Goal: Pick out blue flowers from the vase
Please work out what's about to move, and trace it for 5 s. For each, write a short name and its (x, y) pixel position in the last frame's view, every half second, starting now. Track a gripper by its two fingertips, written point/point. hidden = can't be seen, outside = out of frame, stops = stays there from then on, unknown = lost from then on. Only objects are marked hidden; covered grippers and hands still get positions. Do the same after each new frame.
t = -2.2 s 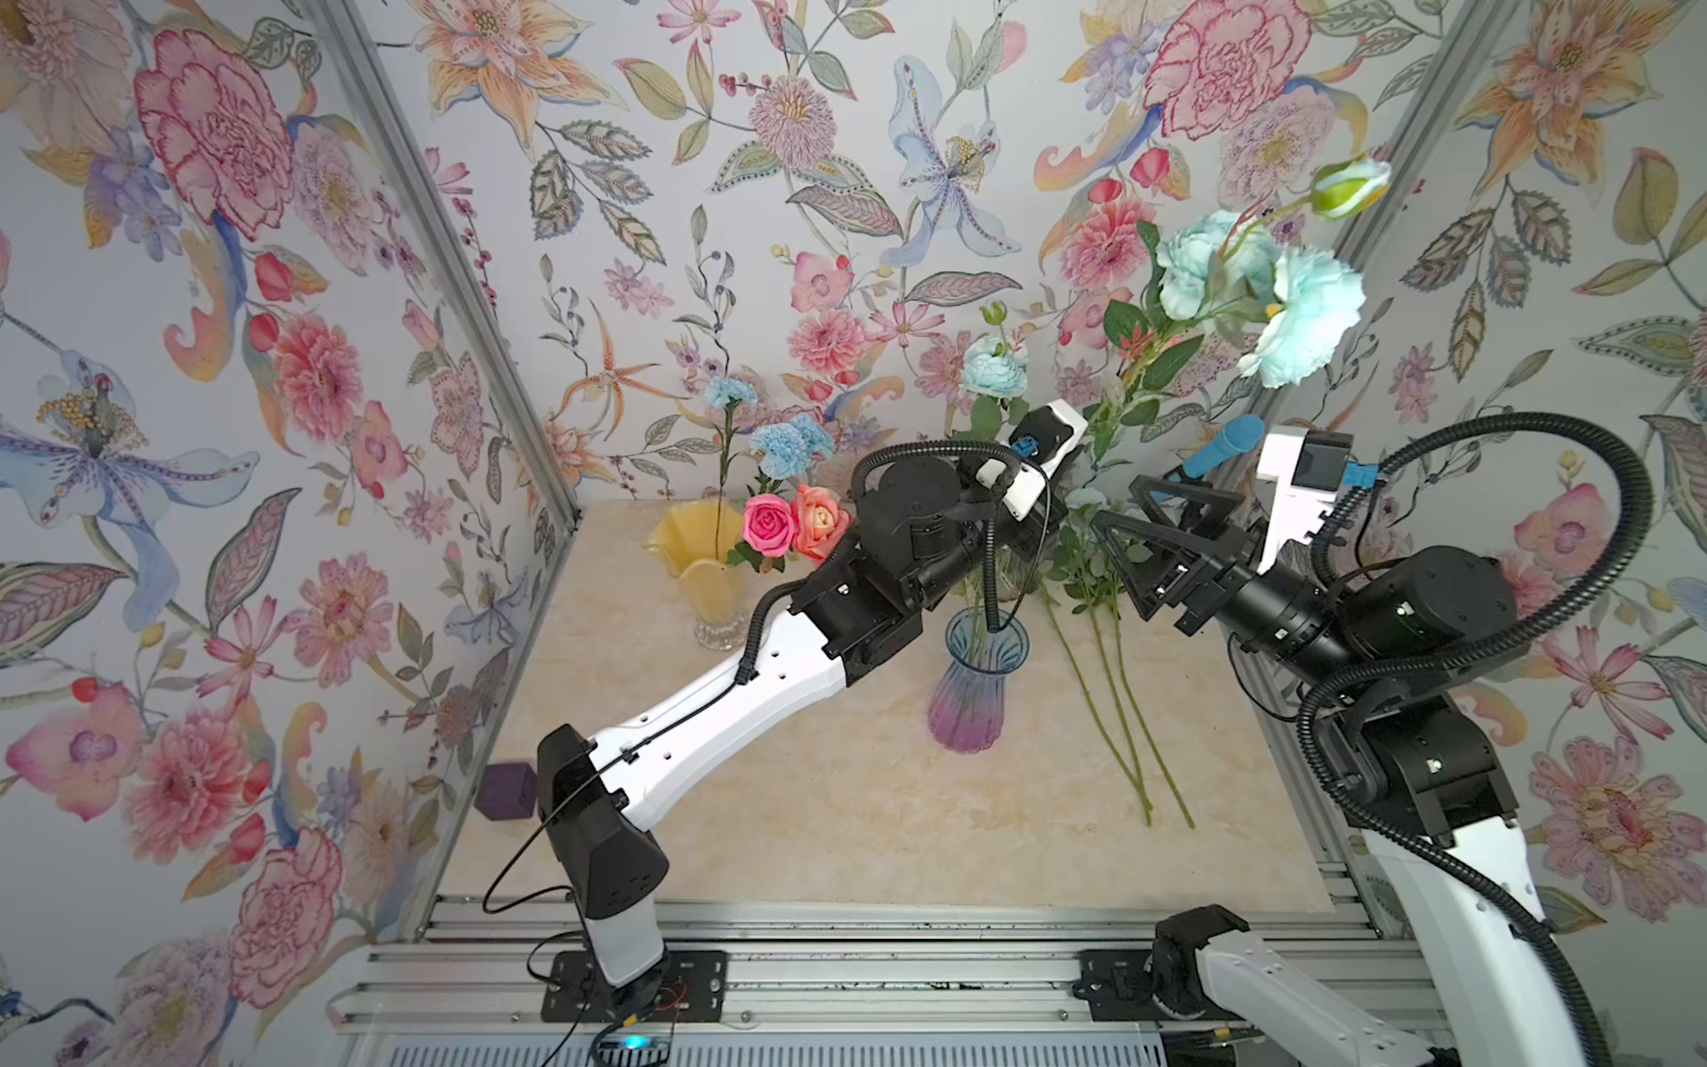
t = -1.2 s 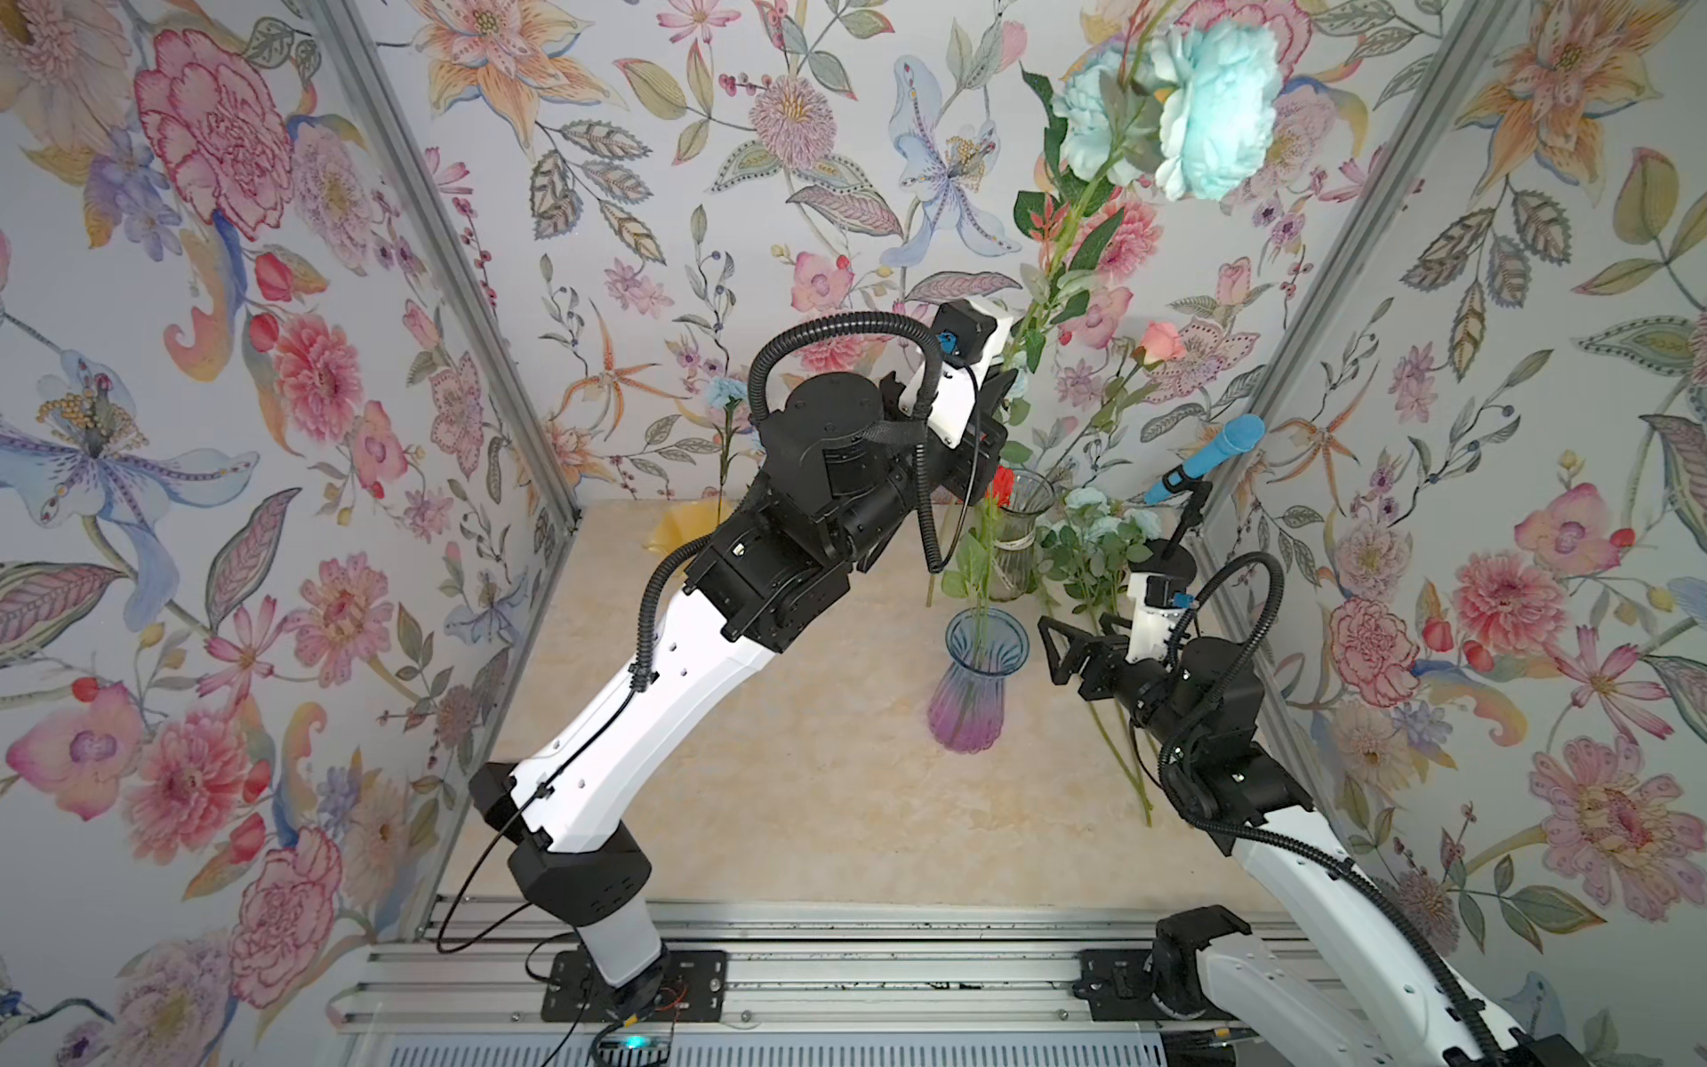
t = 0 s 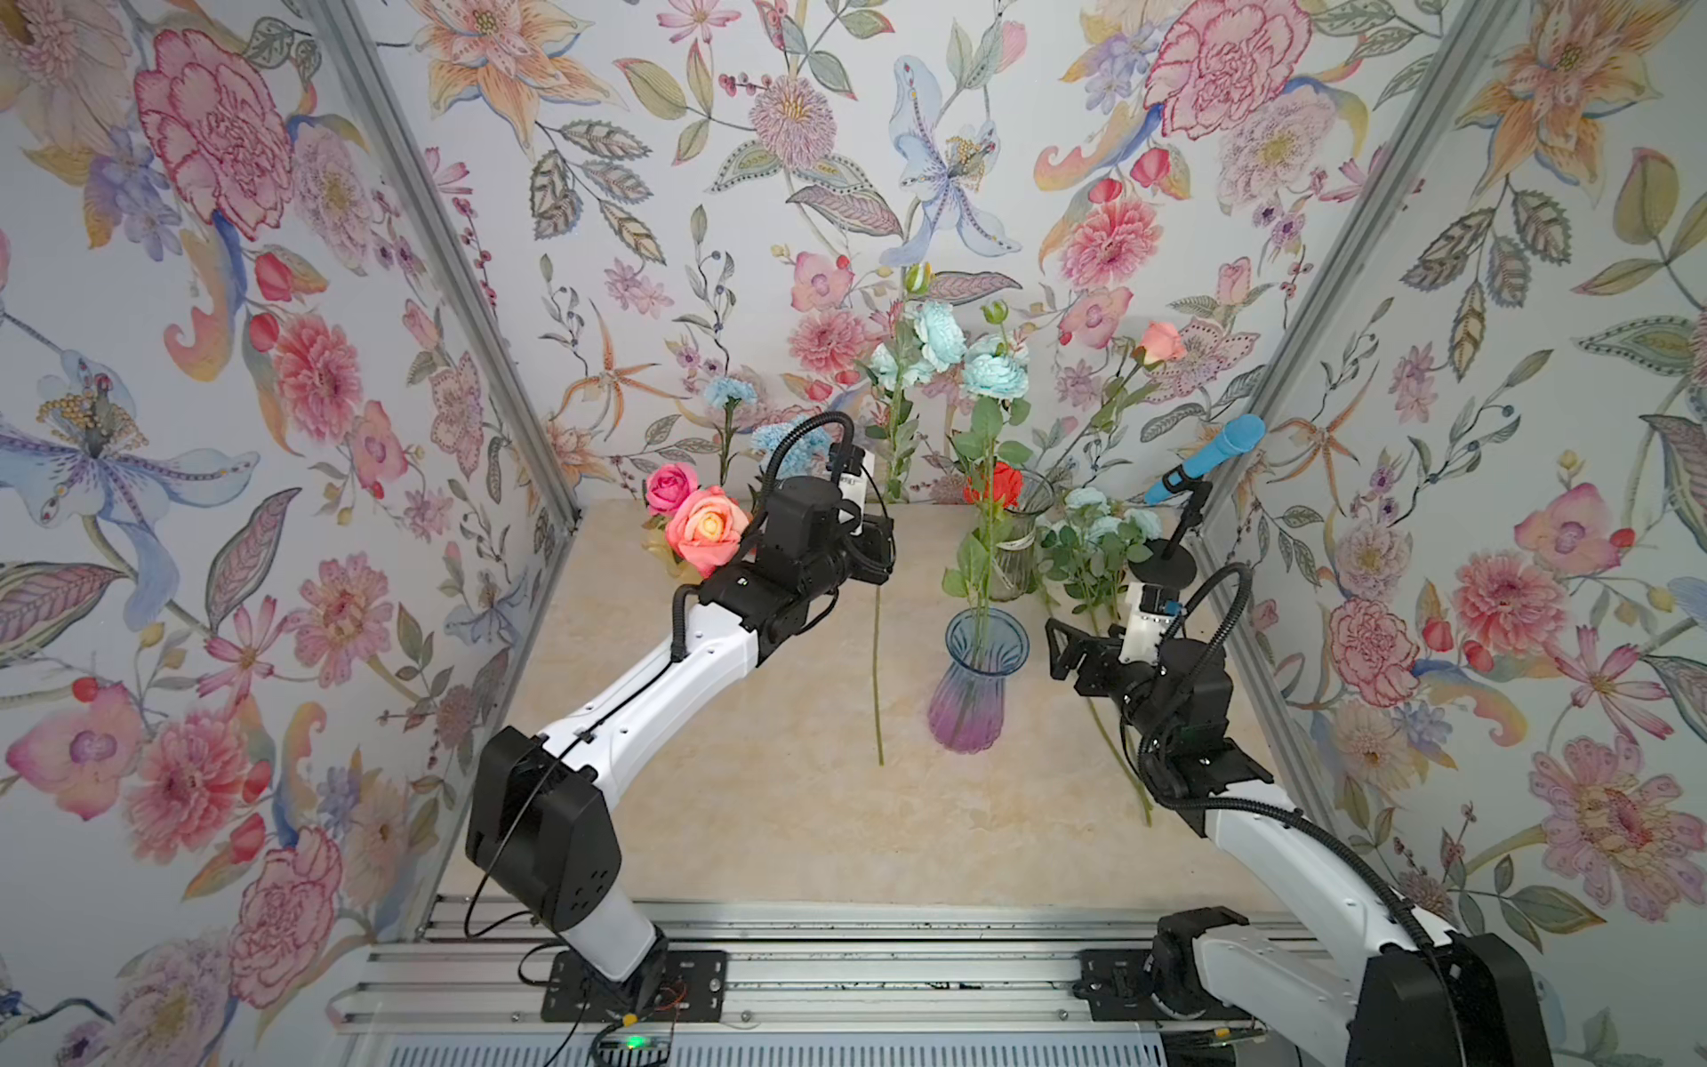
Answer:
pale blue peony stem with dark leaves: (907, 475) (904, 520) (901, 574) (897, 616) (892, 630) (889, 638) stops
pink and orange rose stem: (696, 525) (744, 528) (763, 536) stops
robot's left gripper: (887, 522)/(890, 522) (892, 548)/(895, 548) (889, 585)/(892, 585) (891, 617)/(894, 617) (883, 631)/(886, 631) (887, 637)/(890, 637) (866, 641)/(890, 636) (858, 639)/(894, 639) (862, 712)/(895, 712) (898, 711)/(928, 712) (870, 695)/(910, 696)
robot's right gripper: (1050, 623)/(1108, 629) (1050, 623)/(1108, 629) (1051, 623)/(1109, 629) (1051, 623)/(1108, 630) (1052, 623)/(1108, 630) (1053, 623)/(1109, 630) (1054, 621)/(1109, 628) (1061, 616)/(1102, 615) (1011, 583)/(1038, 572) (1005, 588)/(1031, 578) (1005, 601)/(1032, 590)

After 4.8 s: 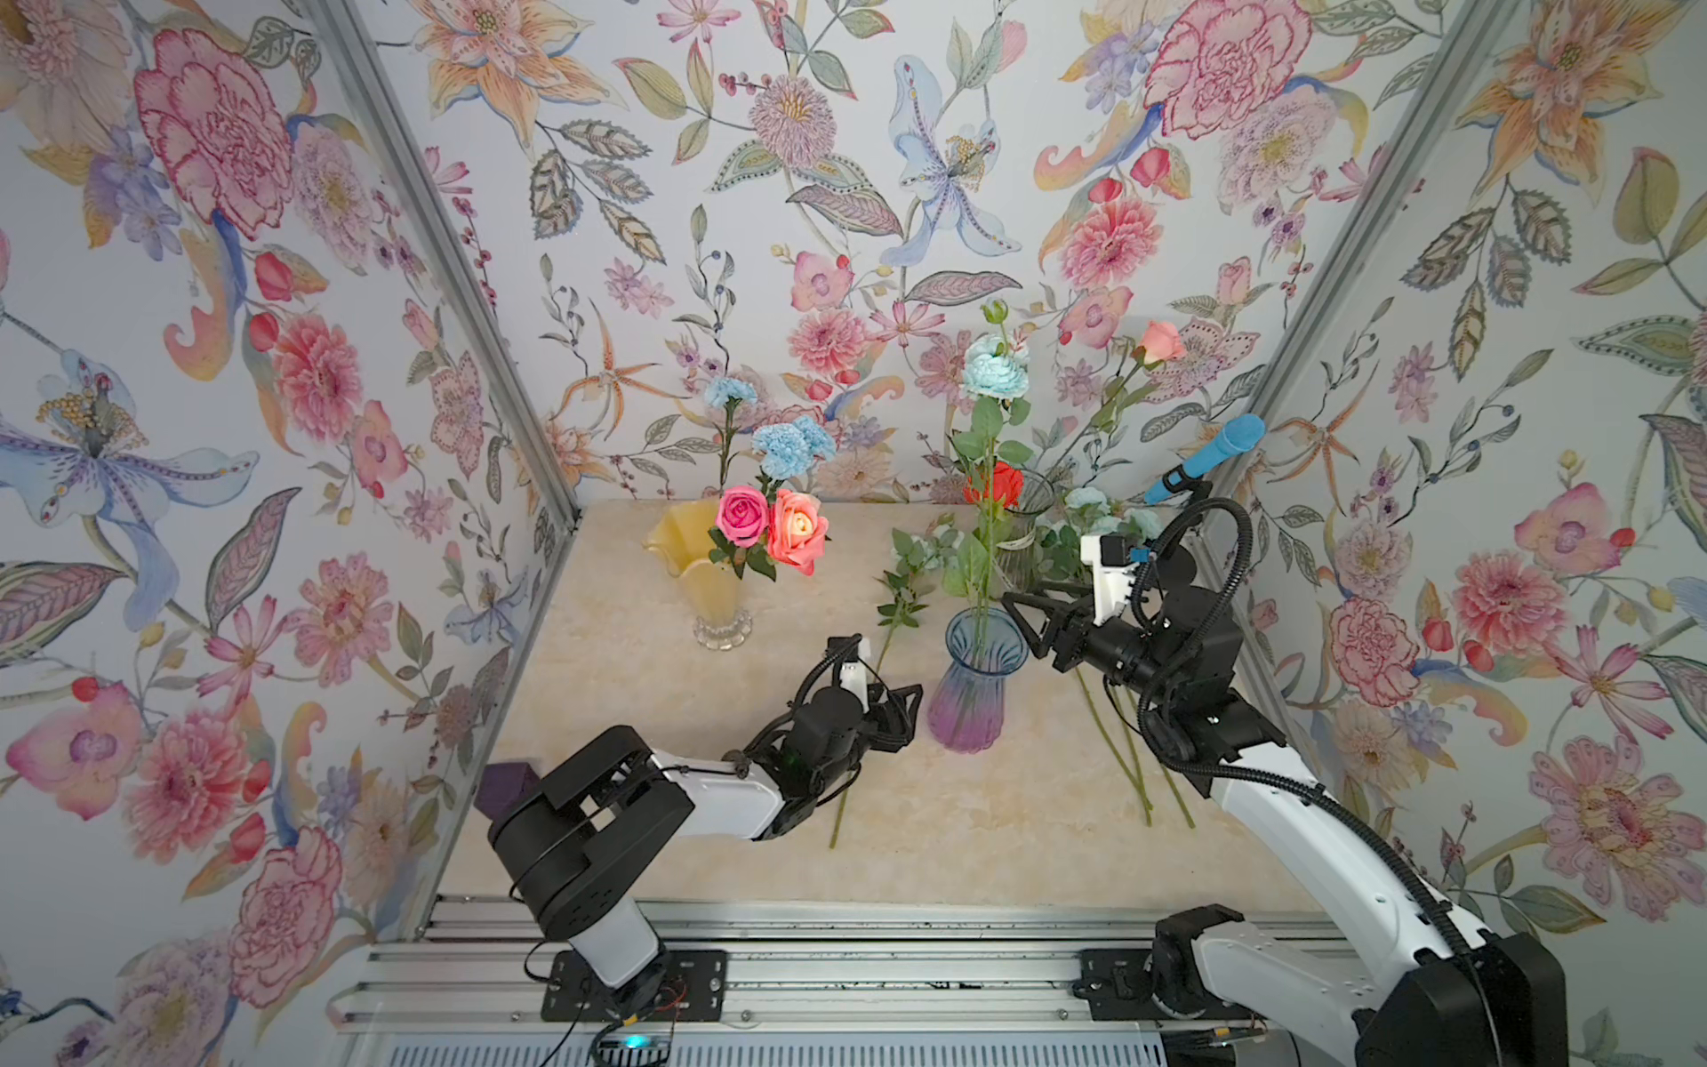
robot's left gripper: (883, 688)/(920, 690) (875, 709)/(915, 711) (899, 704)/(936, 707) (850, 689)/(895, 691) (877, 716)/(917, 720) (902, 722)/(940, 726) (872, 639)/(919, 644) (834, 635)/(883, 647) stops
robot's right gripper: (1005, 597)/(1031, 587) (1008, 602)/(1035, 590) (1009, 603)/(1036, 591) (1009, 602)/(1037, 591) (1010, 603)/(1039, 592) (1010, 603)/(1040, 592) (1014, 582)/(1042, 574) (1024, 524)/(1047, 520) (982, 564)/(997, 561) (991, 531)/(1003, 529) (982, 534)/(993, 532)

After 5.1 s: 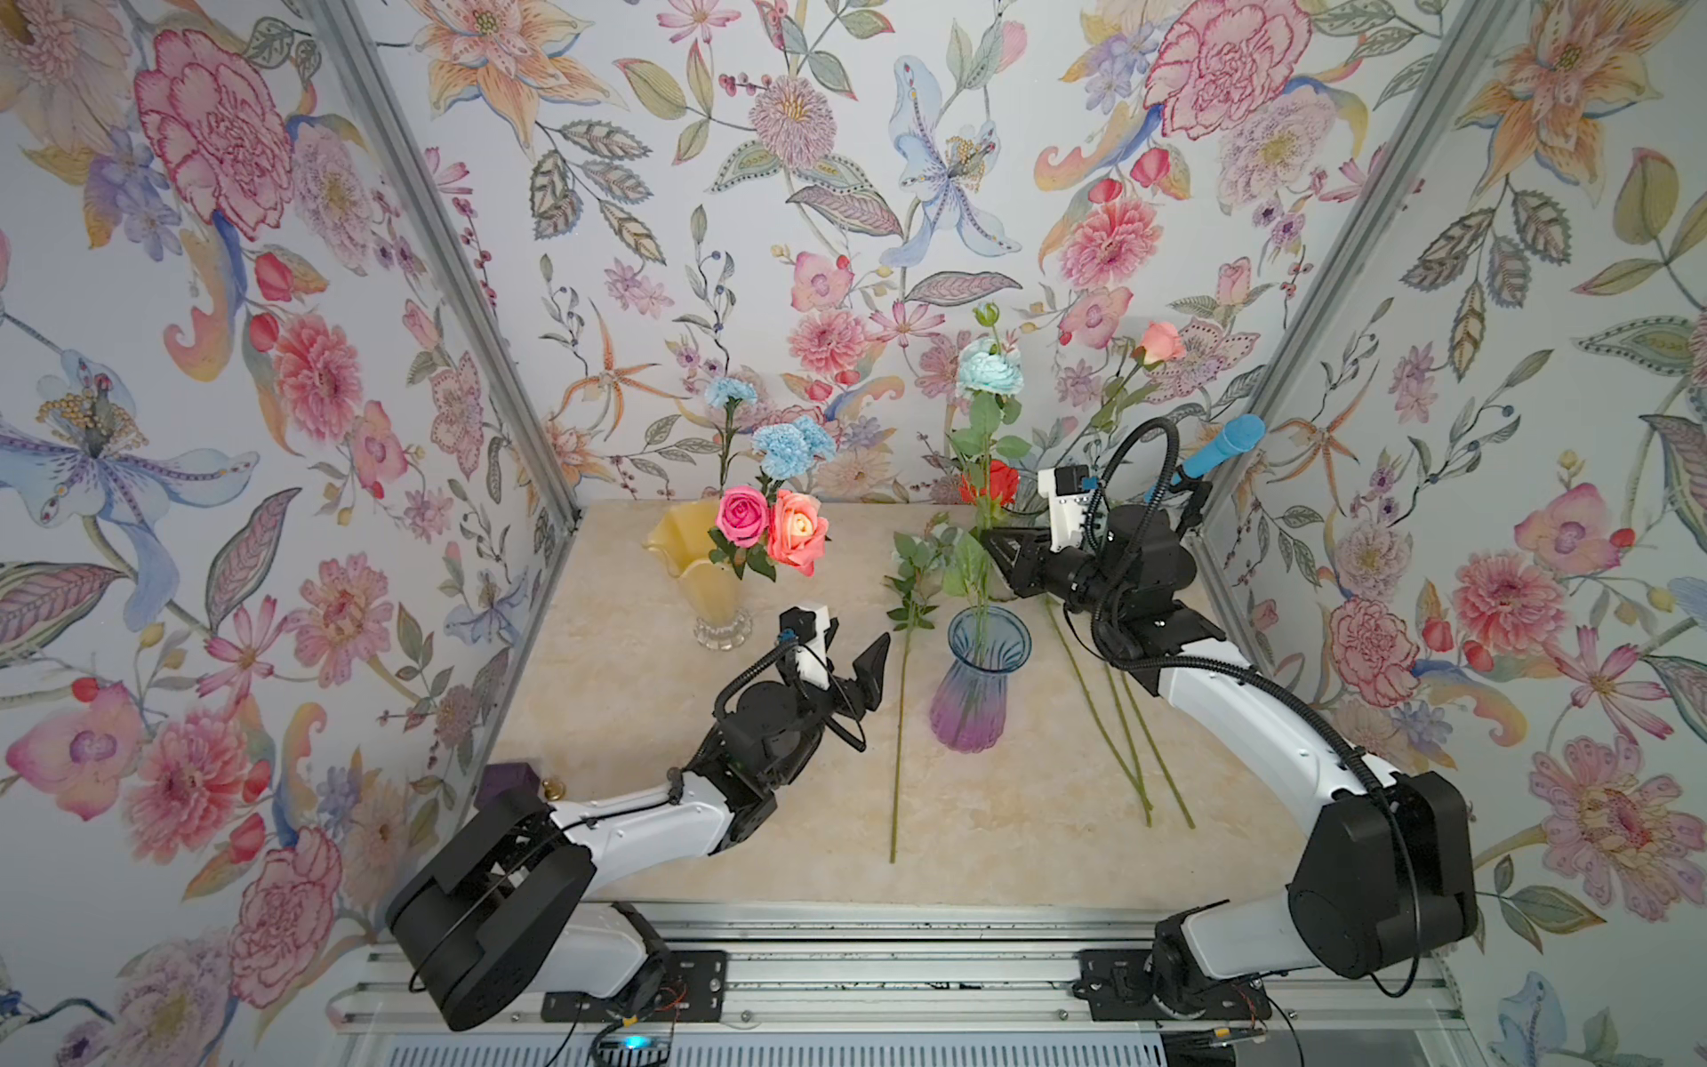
pale blue peony stem with light leaves: (984, 472) (987, 472) (1032, 408) (1112, 307) (1040, 379) (987, 405) (966, 417) (959, 417) (968, 416) (928, 489) (903, 536)
robot's left gripper: (838, 622)/(887, 636) (838, 620)/(887, 635) (838, 620)/(887, 635) (839, 622)/(890, 638) (859, 549)/(912, 585) (928, 524)/(967, 563) (961, 532)/(983, 562) (978, 542)/(986, 553) (964, 543)/(966, 545) (921, 580)/(924, 581) (895, 609)/(898, 609)
robot's right gripper: (982, 534)/(991, 533) (983, 536)/(985, 536) (1019, 496)/(1022, 495) (1075, 426)/(1078, 424) (1021, 479)/(1023, 477) (975, 505)/(976, 503) (970, 516)/(970, 514) (961, 520)/(962, 518) (975, 531)/(998, 497) (1070, 515)/(1116, 499) (1102, 515)/(1148, 506)

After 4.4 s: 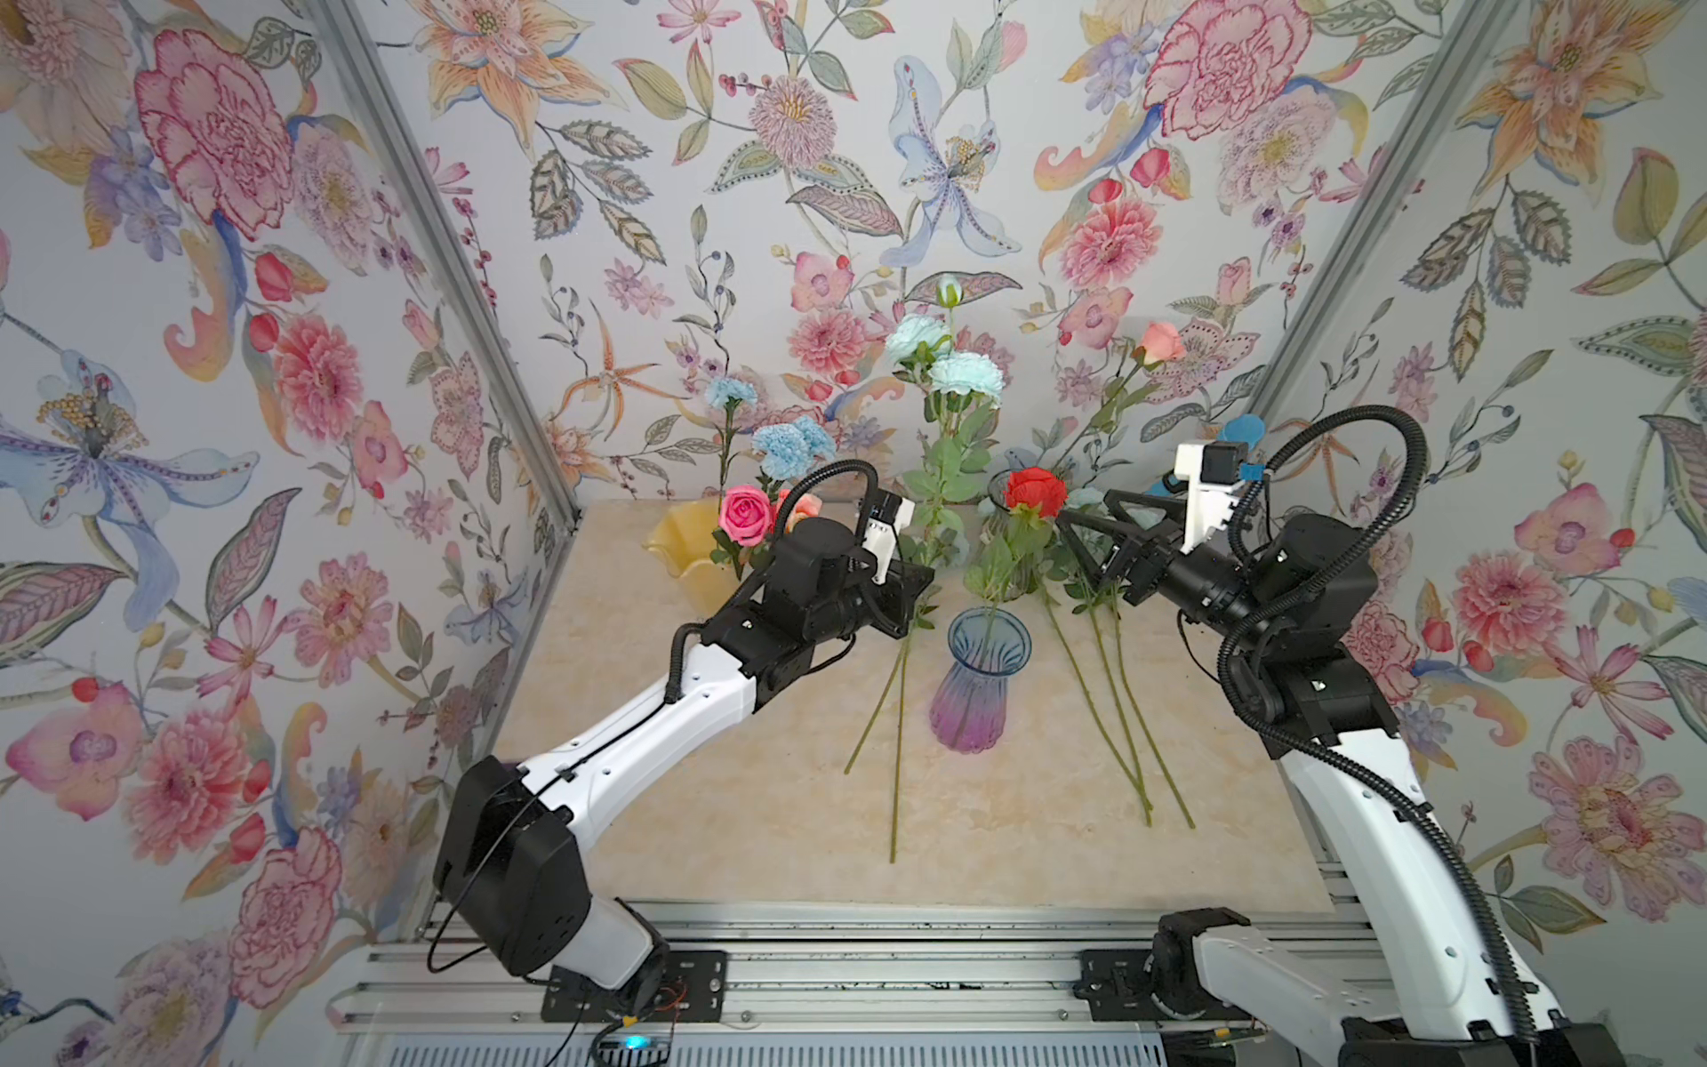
pale blue peony stem with light leaves: (934, 480) (908, 527) (882, 574) (866, 614) (864, 630) stops
blue and purple glass vase: (976, 680) (976, 680) (976, 680) (976, 680) (976, 680) (976, 680) (976, 680) (976, 680) (976, 680) (977, 665) (978, 627)
robot's left gripper: (929, 572)/(931, 573) (899, 604)/(902, 605) (884, 615)/(887, 615) (864, 630)/(866, 630) (863, 645)/(865, 645) (858, 642)/(878, 642) (863, 605)/(897, 608) (851, 620)/(894, 634) (831, 617)/(879, 636) (812, 617)/(861, 635) (807, 620)/(857, 638)
robot's right gripper: (1060, 515)/(1105, 497) (1098, 515)/(1144, 505) (1115, 518)/(1161, 511) (1130, 523)/(1175, 519) (1135, 523)/(1178, 520) (1138, 524)/(1180, 522) (1132, 529)/(1162, 527) (1051, 610)/(1083, 603) (1011, 623)/(1044, 622) (998, 624)/(1009, 623) (1004, 582)/(1012, 582)

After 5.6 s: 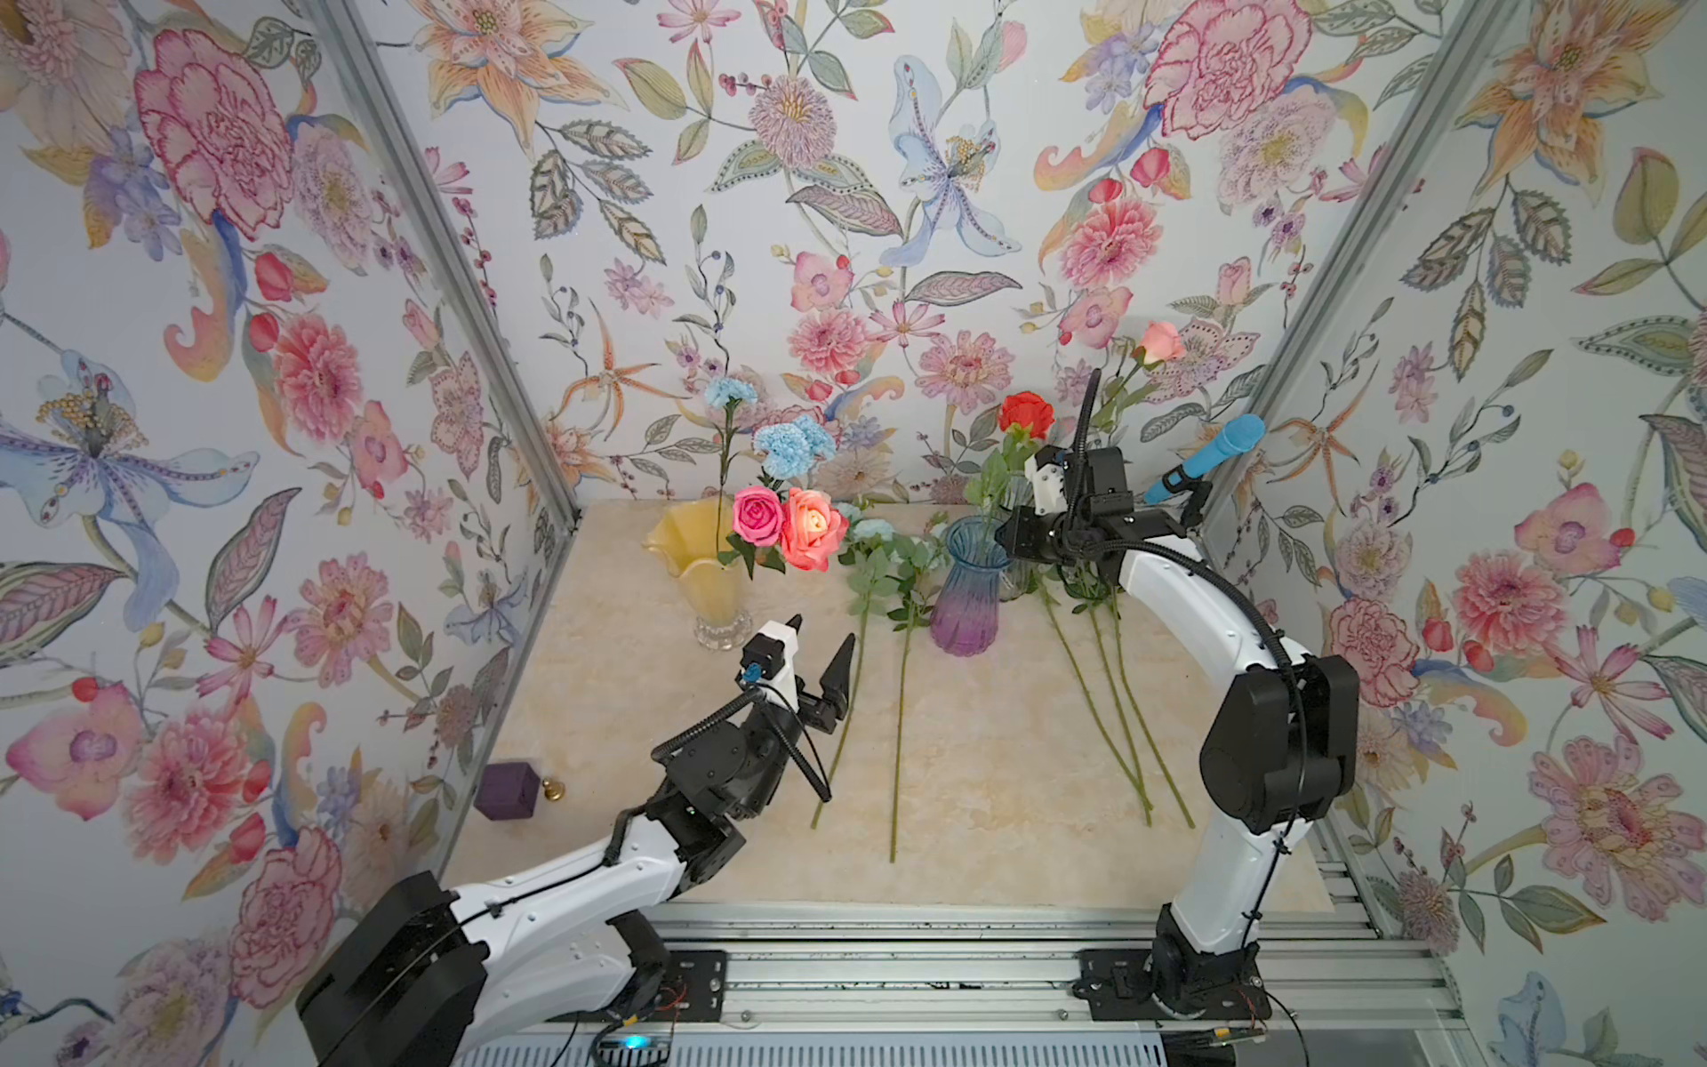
robot's left gripper: (804, 619)/(854, 638) (797, 622)/(847, 638) (711, 644)/(761, 644) (635, 640)/(678, 625) (686, 570)/(739, 561) (670, 518)/(726, 508) (621, 522)/(675, 508) (586, 576)/(637, 555) stops
robot's right gripper: (997, 535)/(1005, 536) (1000, 528)/(1038, 530) (1006, 579)/(1046, 567) (888, 628)/(917, 614) (828, 512)/(850, 506) (805, 528)/(826, 522) (781, 552)/(797, 546) (779, 541)/(788, 538) (769, 514)/(778, 511) (749, 521)/(758, 517) (748, 513)/(757, 510)

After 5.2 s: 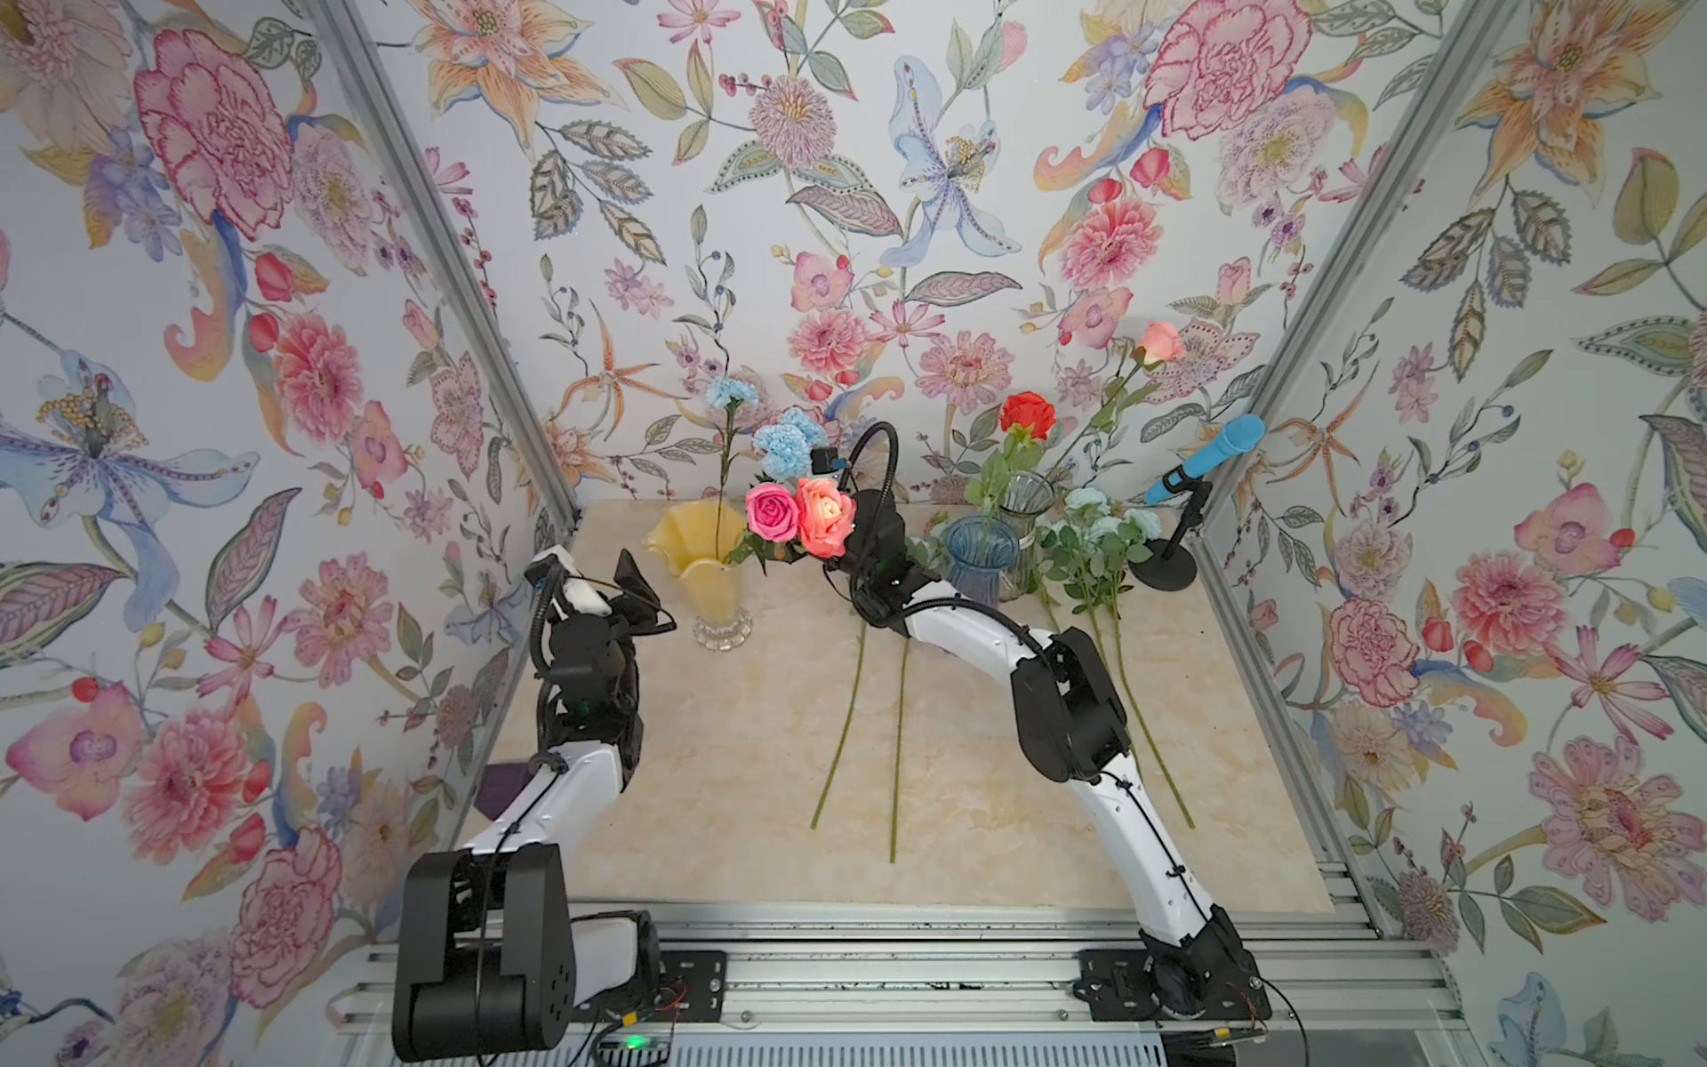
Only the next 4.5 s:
pink and orange rose stem: (792, 528) (792, 528) (789, 525) (779, 539) (779, 539) (780, 538) (792, 525) (819, 512) (829, 534) (824, 574)
robot's left gripper: (581, 574)/(626, 553) (578, 520)/(624, 500) (608, 522)/(650, 507) (627, 494)/(666, 486) (632, 508)/(675, 501) (638, 520)/(674, 516) (665, 519)/(676, 518) (669, 523)/(679, 522) (675, 525)/(684, 524) (689, 536)/(696, 536)
robot's right gripper: (746, 505)/(755, 501) (754, 526)/(772, 521) (766, 518)/(793, 509) (780, 524)/(806, 513) (804, 527)/(829, 513) (804, 548)/(830, 533) (811, 554)/(837, 536) (836, 555)/(862, 540) (865, 541)/(890, 528) (877, 545)/(901, 534)

